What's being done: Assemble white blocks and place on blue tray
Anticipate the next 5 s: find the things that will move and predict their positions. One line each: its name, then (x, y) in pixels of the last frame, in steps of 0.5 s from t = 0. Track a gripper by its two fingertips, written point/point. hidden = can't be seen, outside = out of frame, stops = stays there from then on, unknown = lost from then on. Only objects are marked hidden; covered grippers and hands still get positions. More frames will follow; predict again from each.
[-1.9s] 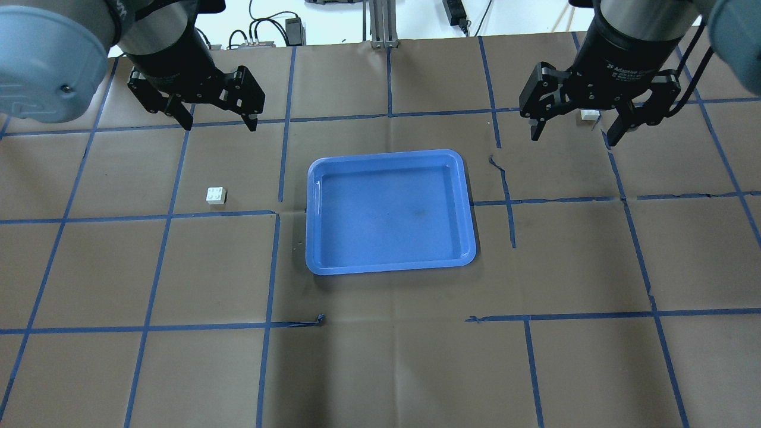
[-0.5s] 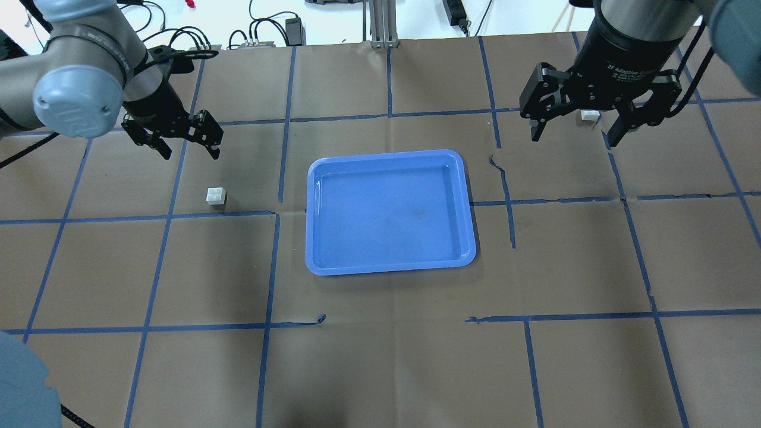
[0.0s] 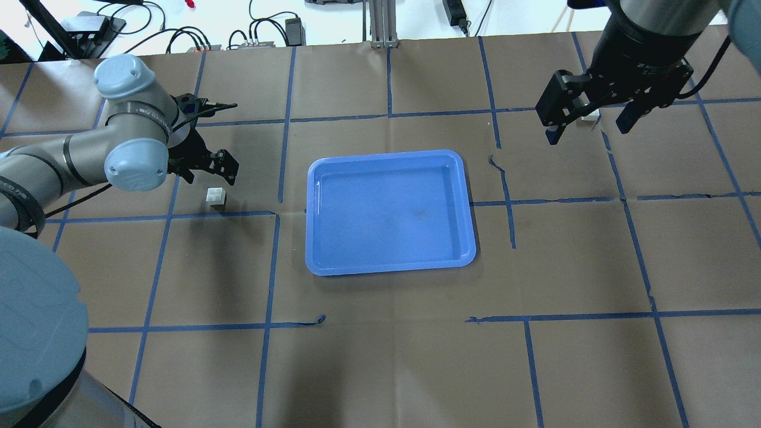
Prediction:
small white block: (215, 196) (215, 196) (217, 188) (254, 174) (324, 183) (365, 206) (379, 220) (384, 225) stops
robot's left gripper: (193, 178)/(231, 179) (204, 192)/(230, 192) (209, 190)/(224, 190) (248, 167)/(261, 172) (324, 169)/(332, 181) (370, 195)/(374, 209) (381, 210)/(384, 223) (384, 211)/(387, 226) (380, 190)/(388, 227) (359, 157)/(374, 197) (276, 147)/(309, 183)
robot's right gripper: (554, 139)/(619, 129) (625, 130)/(663, 100) (668, 91)/(668, 50) (653, 63)/(645, 27) (630, 89)/(621, 57) (607, 117)/(601, 88) (598, 128)/(591, 99) (595, 126)/(589, 98) (590, 120)/(586, 98) (590, 117)/(587, 98) (590, 111)/(588, 100)

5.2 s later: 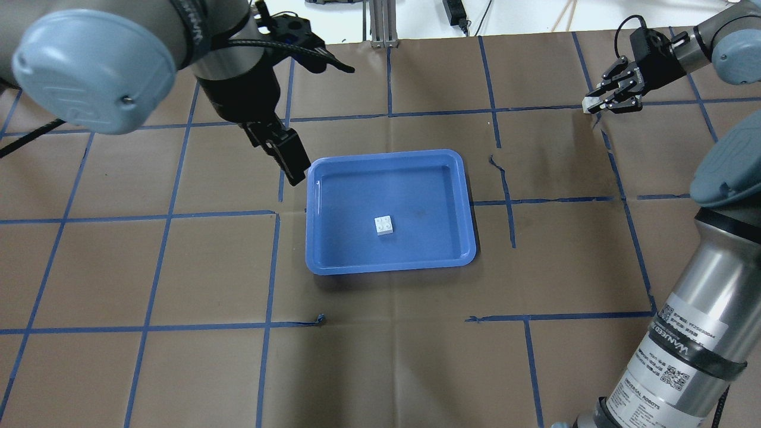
small white block: (591, 105) (567, 81) (505, 115) (474, 134) (415, 182) (406, 207) (403, 214) (401, 218) (399, 223) stops
robot's left gripper: (236, 141)/(278, 170) (199, 132)/(257, 143) (194, 130)/(255, 134) (194, 127)/(255, 131) (194, 124)/(255, 128) stops
robot's right gripper: (592, 103)/(590, 91) (567, 89)/(564, 77) (507, 122)/(503, 110) (447, 157)/(445, 144) (411, 191)/(411, 177) (403, 215)/(402, 201) (400, 222)/(400, 208) (398, 228)/(397, 214) stops

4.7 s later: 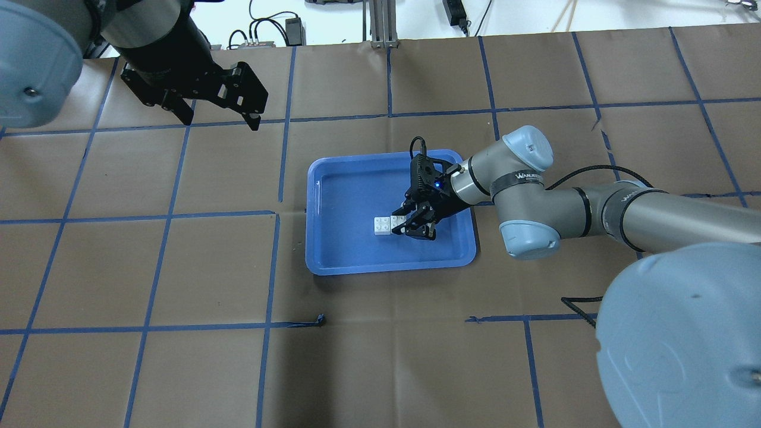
robot's right gripper: (395, 231)/(396, 217) (393, 232)/(393, 218) (393, 232)/(393, 218) (393, 234)/(393, 216) (394, 236)/(394, 214) (397, 236)/(399, 201) (413, 203)/(420, 168) (455, 158)/(484, 129) (502, 138)/(551, 125) (536, 129)/(601, 133) (530, 132)/(598, 138)

